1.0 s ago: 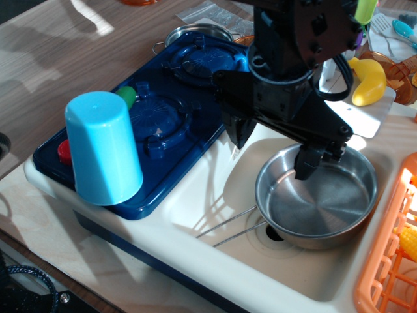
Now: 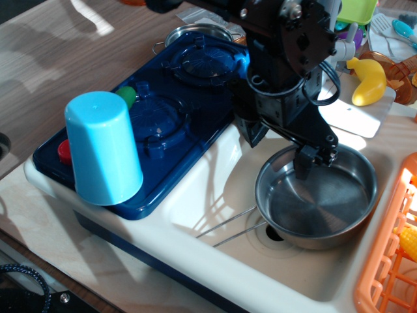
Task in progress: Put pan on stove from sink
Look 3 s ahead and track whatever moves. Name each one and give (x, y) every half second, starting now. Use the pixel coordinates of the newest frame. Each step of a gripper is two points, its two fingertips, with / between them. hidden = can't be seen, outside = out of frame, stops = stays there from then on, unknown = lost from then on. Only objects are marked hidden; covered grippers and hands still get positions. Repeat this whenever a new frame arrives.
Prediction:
silver pan with wire handle: (313, 198) (313, 197) (314, 197) (314, 175) (308, 134) (259, 100) (235, 72)
black robot gripper: (253, 147)/(301, 179) (264, 158)/(304, 182) (272, 160)/(289, 171) (266, 141)/(282, 152) (248, 120)/(261, 124) (197, 90)/(212, 95) (180, 55)/(194, 61)

